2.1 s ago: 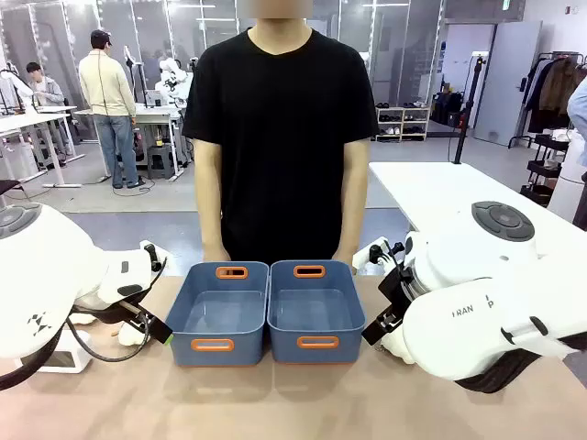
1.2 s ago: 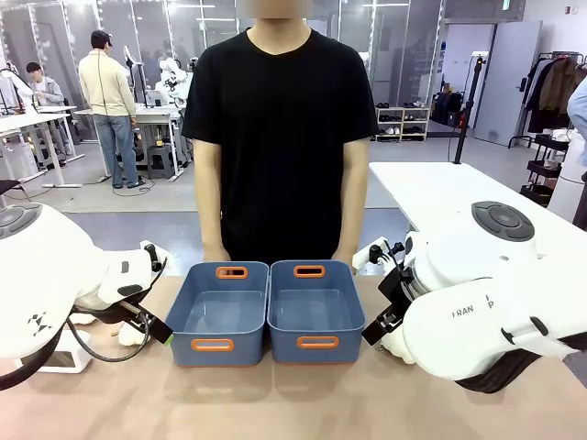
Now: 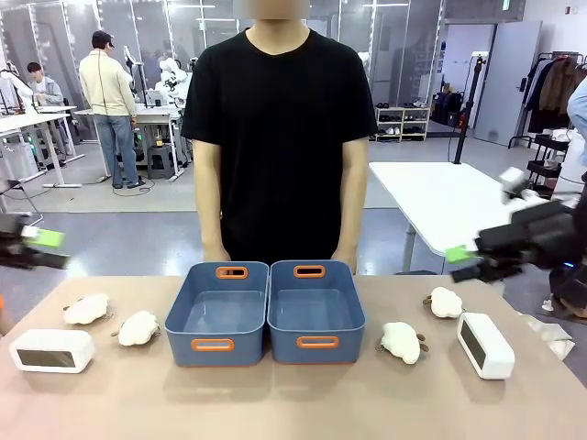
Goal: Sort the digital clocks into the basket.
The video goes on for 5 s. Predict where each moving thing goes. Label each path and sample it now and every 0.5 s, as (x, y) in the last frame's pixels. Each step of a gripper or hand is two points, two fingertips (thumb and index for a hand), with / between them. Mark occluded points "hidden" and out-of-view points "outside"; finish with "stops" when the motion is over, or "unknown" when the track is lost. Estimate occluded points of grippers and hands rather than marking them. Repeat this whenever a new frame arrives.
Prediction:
white plush sheep keychain: (444, 302) (444, 302) (442, 302) (439, 301) (436, 301) (389, 274) (300, 244) (230, 308) stops
hand on the left: (226, 273)/(217, 284) (227, 273)/(219, 284) (236, 272)/(228, 282) (246, 270)/(238, 280) (256, 268)/(249, 278) (256, 268)/(248, 278) (242, 267)/(234, 277) (225, 266)/(217, 276) (221, 276)/(213, 286) (221, 279)/(214, 289) (243, 273)/(236, 283)
hand on the right: (337, 272)/(344, 282) (337, 272)/(345, 282) (360, 281)/(371, 290) (388, 292)/(403, 300) (415, 302)/(436, 310) (374, 271)/(389, 285) (288, 233)/(298, 260) (232, 296)/(248, 309) (294, 266)/(304, 273) (340, 254)/(343, 260) (360, 262)/(364, 269)
robot's left gripper: (62, 248)/(68, 265) outside outside outside outside outside outside outside outside outside (11, 317)/(27, 279)
robot's right gripper: (448, 278)/(443, 257) (564, 311)/(566, 280) outside stops

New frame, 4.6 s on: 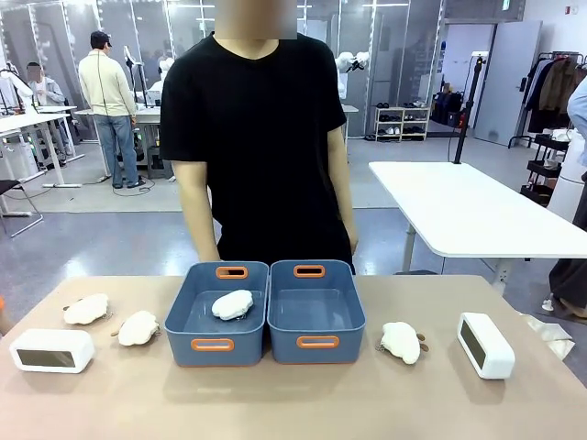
white plush sheep keychain: (138, 328) (138, 328) (138, 328) (138, 328) (138, 328) (140, 326) (147, 321) hidden hidden hidden (233, 278)
hand on the left: (221, 280)/(215, 290) (248, 272)/(242, 282) (265, 263)/(257, 271) (243, 258)/(233, 263) (192, 274)/(173, 280) (165, 300)/(140, 311) (164, 309)/(148, 326) (176, 299)/(161, 312) (192, 286)/(178, 294) (215, 282)/(200, 290) (237, 278)/(222, 285)
hand on the right: (349, 252)/(350, 258) (362, 265)/(367, 272) (369, 274)/(376, 283) (365, 277)/(372, 286) (348, 272)/(355, 282) (326, 267)/(333, 277) (320, 264)/(327, 274) (331, 265)/(337, 275) (343, 268)/(349, 277) (345, 268)/(351, 276) (348, 268)/(353, 276)
robot's left gripper: outside (12, 326)/(34, 286) (9, 328)/(31, 288) (26, 353)/(51, 314) (33, 373)/(58, 335) (38, 376)/(61, 339) (41, 372)/(60, 336) (41, 372)/(60, 336) (41, 372)/(60, 336) (28, 363)/(49, 327) (22, 350)/(45, 315)

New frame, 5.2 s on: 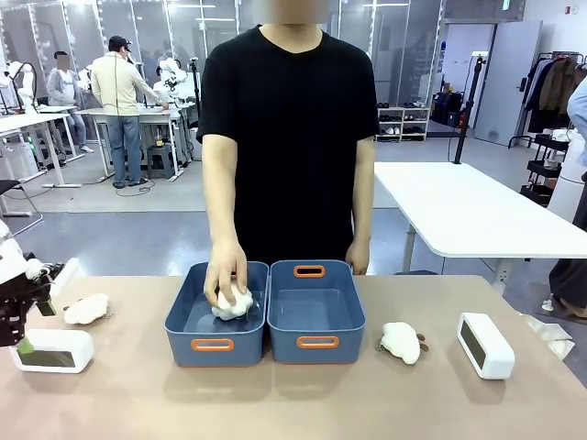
white plush sheep keychain: (234, 301) (231, 325) stops
white plush sheep keychain: (402, 342) (402, 342) (402, 342) (402, 342) (402, 342) (402, 342) (395, 320) (365, 281) (277, 302) (207, 318) (207, 316)
white digital clock: (52, 351) (52, 351) (52, 351) (48, 349) (48, 324) (106, 281) (201, 269) (227, 263) hidden hidden hidden
hand on the left: (243, 292)/(232, 304) (259, 278)/(239, 289) (269, 258)/(261, 262) (246, 268)/(239, 276) (236, 272)/(229, 282) (252, 264)/(244, 272) (262, 250)/(255, 258) (251, 240)/(245, 251) (234, 246)/(229, 253) (224, 252)/(220, 257) (245, 258)/(240, 266)
hand on the right: (348, 268)/(352, 276) (353, 268)/(359, 275) (365, 270)/(371, 276) (353, 266)/(360, 274) (351, 265)/(358, 273) (368, 287)/(380, 296) (378, 295)/(399, 312) (352, 262)/(372, 280) (267, 290)/(284, 306) (219, 306)/(232, 319) (314, 271)/(325, 280)
robot's left gripper: (23, 354)/(47, 319) (34, 365)/(57, 331) (46, 373)/(56, 358) (51, 368)/(52, 365) (43, 353)/(51, 335) (102, 291)/(105, 275) (227, 292)/(225, 276) (244, 278)/(239, 264) (135, 209)/(129, 198) outside outside

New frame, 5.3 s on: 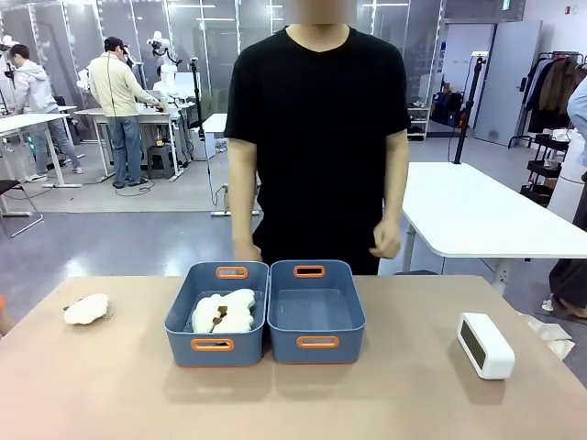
white plush sheep keychain: (86, 309) (86, 309) (86, 309) (86, 309) (86, 309) (86, 309) (89, 308) (95, 307) (101, 306) (133, 286) (191, 265)
white digital clock: hidden (53, 215) (226, 257) (294, 277) (308, 295) (315, 314) (319, 325) stops
hand on the left: (258, 262)/(251, 271) (271, 268)/(262, 277) (229, 231)/(223, 242) outside outside outside outside outside (125, 306)/(101, 314) (147, 291)/(127, 297) (197, 269)/(180, 279)
hand on the right: (371, 250)/(381, 256) (383, 256)/(386, 261) (357, 265)/(361, 272) (367, 265)/(371, 273) (370, 270)/(376, 278) (372, 272)/(379, 280) (364, 272)/(371, 280) (340, 268)/(347, 277) (316, 264)/(322, 274) (314, 262)/(320, 272) (336, 266)/(342, 276)
robot's left gripper: outside (73, 232)/(74, 217) (240, 277)/(239, 255) (305, 293)/(303, 271) (311, 312)/(312, 291) (315, 323)/(316, 294) (311, 315)/(308, 286) (306, 313)/(299, 288) (306, 313)/(299, 288) (305, 313)/(296, 289) (309, 294)/(296, 281)

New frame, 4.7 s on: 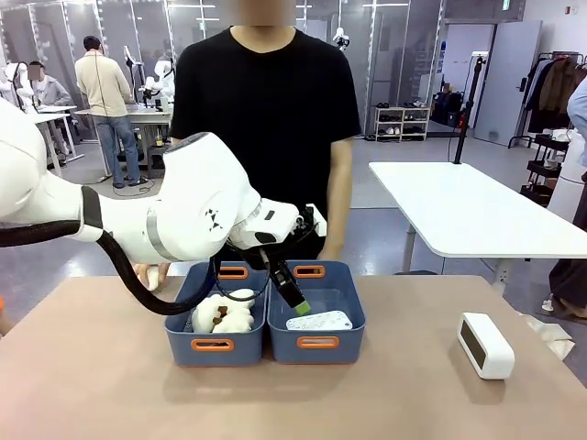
white plush sheep keychain: (153, 273) (216, 259) (238, 290) (248, 298) stops
hand on the left: (161, 281)/(145, 286) (221, 260)/(203, 275) (250, 286)/(238, 304) (258, 262)/(244, 269) (238, 263)/(229, 273) (233, 269)/(227, 280) (245, 269)/(238, 280) (256, 269)/(249, 279) (259, 269)/(251, 279) (249, 270)/(241, 280) (228, 271)/(220, 281)
hand on the right: (319, 262)/(326, 272) (347, 269)/(353, 278) (363, 267)/(366, 275) (375, 271)/(382, 277) (354, 271)/(361, 279) (344, 262)/(352, 270) (351, 266)/(358, 274) (357, 271)/(365, 278) (362, 273)/(370, 281) (357, 273)/(364, 282) (340, 272)/(347, 281)
robot's left gripper: (305, 310)/(295, 288) (288, 281)/(278, 277) (142, 297)/(151, 306) outside/(0, 306) outside stops
robot's right gripper: outside outside outside outside outside outside (553, 306)/(514, 294) (527, 333)/(482, 328) (515, 342)/(471, 336) (505, 357)/(462, 350) (483, 357)/(477, 357)

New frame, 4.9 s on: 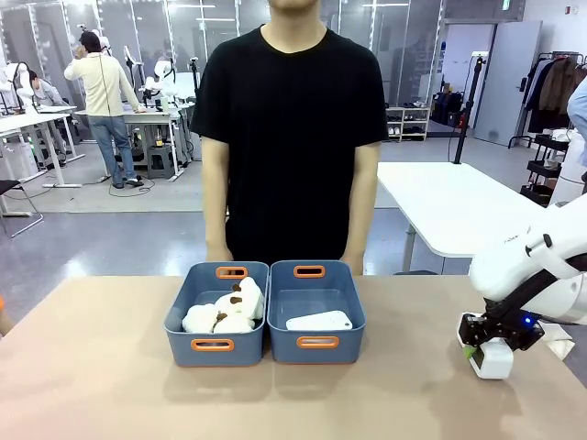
white digital clock: (484, 346) (481, 305) (459, 271) (364, 258) (344, 272) (323, 285) (303, 298) stops
robot's right gripper: (487, 358)/(473, 356) (494, 351)/(470, 348) (471, 268)/(452, 268) (367, 270)/(349, 269) (327, 282)/(309, 279) (324, 302)/(302, 300) (333, 297)/(299, 295) (335, 288)/(300, 286) (335, 291)/(300, 289) (335, 291)/(300, 289) (342, 285)/(308, 277)

